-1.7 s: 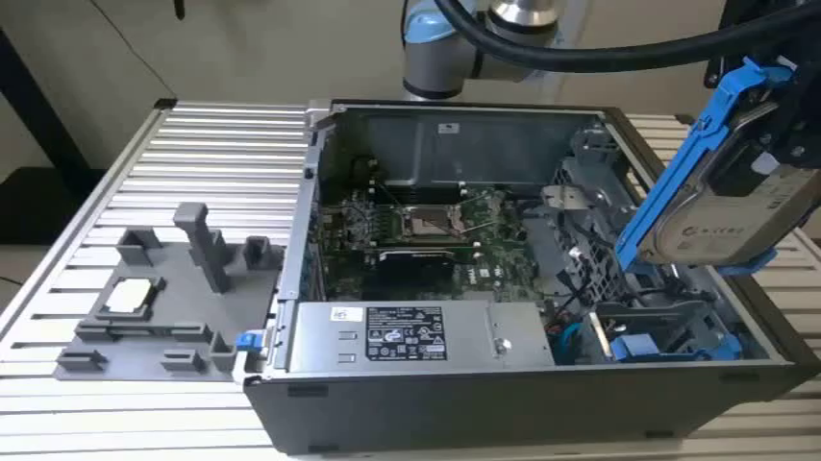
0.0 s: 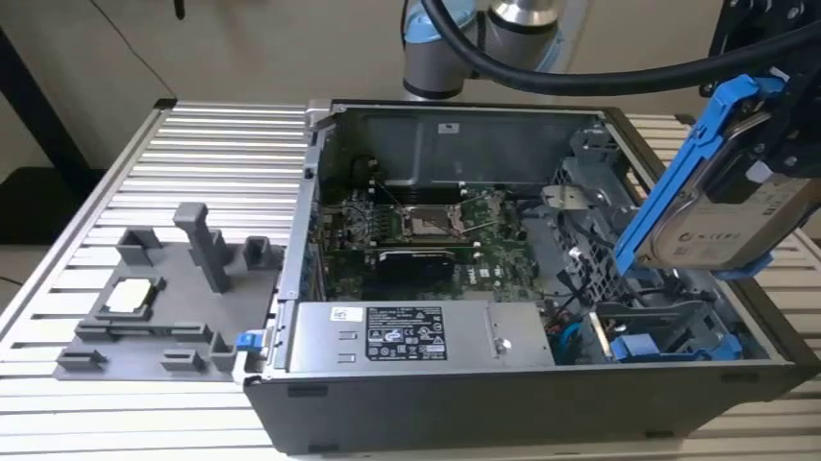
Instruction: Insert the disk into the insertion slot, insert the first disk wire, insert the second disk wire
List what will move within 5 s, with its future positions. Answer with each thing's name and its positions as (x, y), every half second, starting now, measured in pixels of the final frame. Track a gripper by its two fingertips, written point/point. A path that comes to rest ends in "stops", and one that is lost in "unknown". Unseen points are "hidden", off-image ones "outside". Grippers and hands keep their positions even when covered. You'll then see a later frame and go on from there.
hard disk in blue caddy: (747, 184) (746, 187) (745, 190) (745, 194) (744, 197) (744, 200) (743, 203) (741, 207) (738, 212) (734, 217) (730, 222)
gripper: (703, 176)/(723, 198) (702, 179)/(721, 202) (702, 183)/(721, 205) (702, 186)/(721, 209) (701, 189)/(721, 212) (701, 192)/(721, 215) (701, 196)/(721, 218) (699, 200)/(718, 222) (697, 205)/(715, 227) (694, 209)/(712, 232) (690, 214)/(709, 237)

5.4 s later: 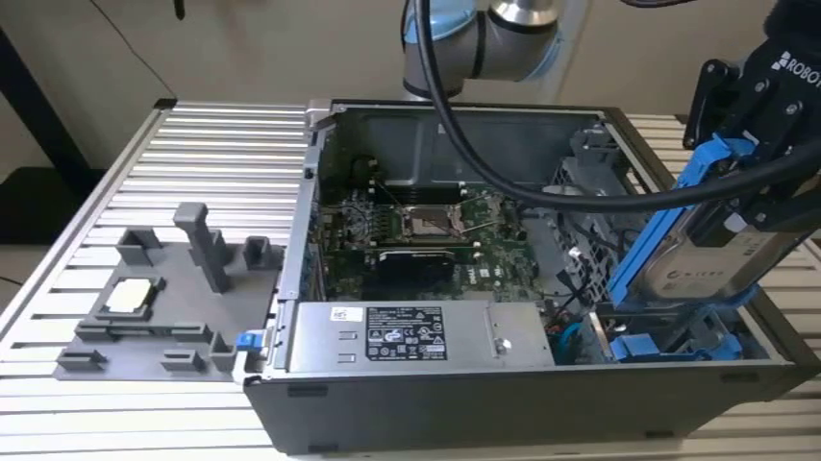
hard disk in blue caddy: (727, 227) (725, 230) (722, 235) (718, 239) (716, 242) (714, 246) (712, 249) (710, 252) (708, 254) (706, 257) (704, 260)
gripper: (688, 218)/(706, 241) (685, 223)/(702, 245) (682, 227)/(699, 250) (679, 231)/(696, 254) (677, 235)/(693, 257) (675, 238)/(691, 260) (674, 240)/(690, 262) (673, 243)/(689, 265) (672, 246)/(688, 268) (671, 249)/(686, 271) (668, 253)/(684, 275)

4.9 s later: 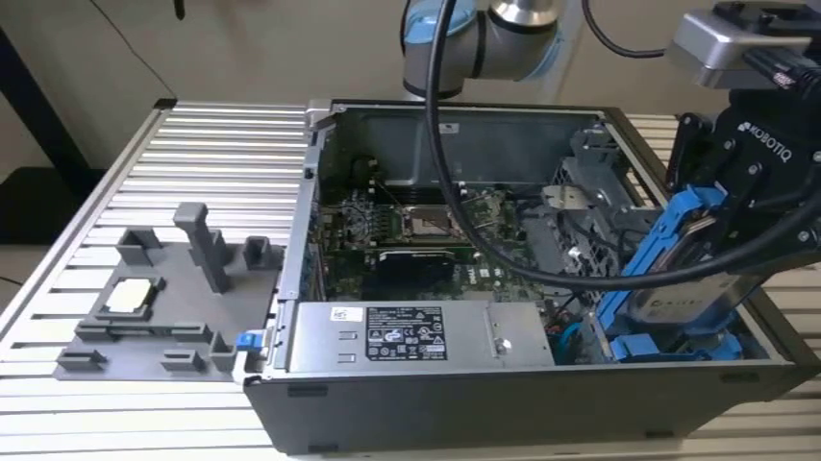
hard disk in blue caddy: (704, 260) (702, 263) (700, 265) (697, 268) (691, 277) (681, 290) (671, 304) (661, 317) (653, 328) stops
gripper: (669, 252)/(684, 275) (666, 257)/(680, 279) (662, 260)/(676, 282) (660, 261)/(674, 283) (657, 265)/(671, 287) (655, 269)/(668, 290) (655, 269)/(669, 291) (651, 262)/(674, 297) (655, 257)/(678, 292) (658, 250)/(682, 284) (663, 249)/(688, 283)

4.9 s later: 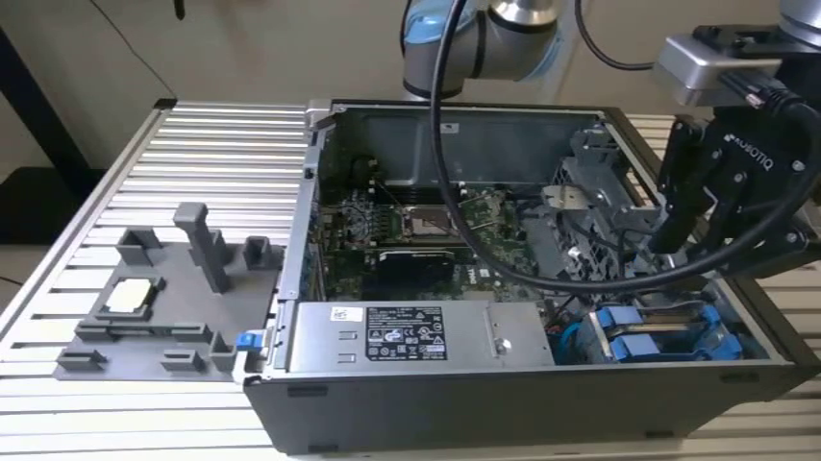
gripper: (661, 249)/(685, 283) (675, 248)/(700, 282) (691, 246)/(717, 279) (698, 242)/(725, 275) (698, 239)/(726, 272) (694, 237)/(723, 270) stops

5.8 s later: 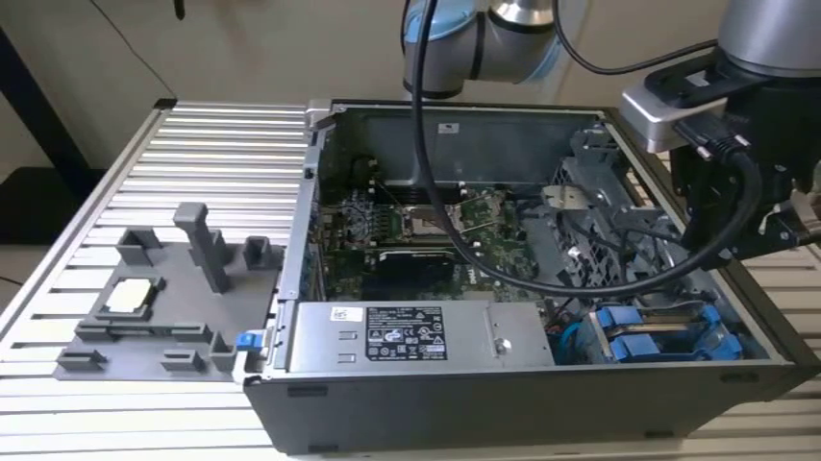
gripper: (695, 244)/(711, 262) (699, 248)/(708, 258) (700, 249)/(707, 257) (700, 249)/(707, 257) (700, 250)/(708, 258) (704, 256)/(711, 264) (702, 254)/(709, 262) (697, 252)/(704, 261) (690, 256)/(696, 265) stops

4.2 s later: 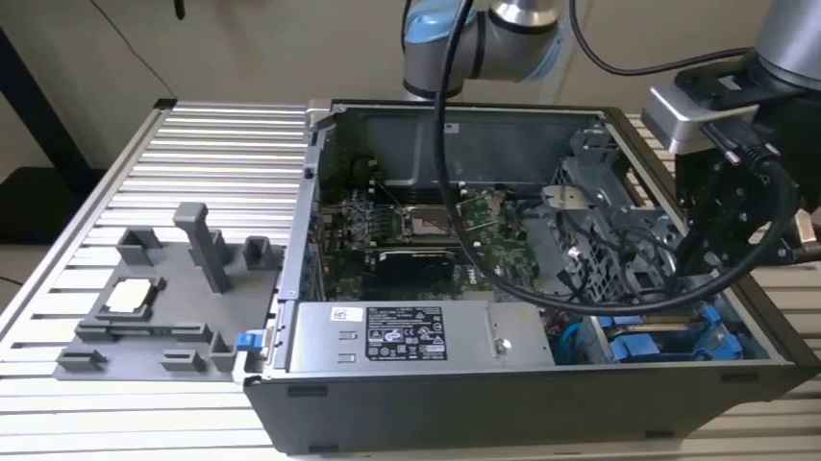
gripper: (688, 258)/(695, 266) (688, 261)/(694, 269) (692, 263)/(699, 272) (697, 266)/(704, 275) stops

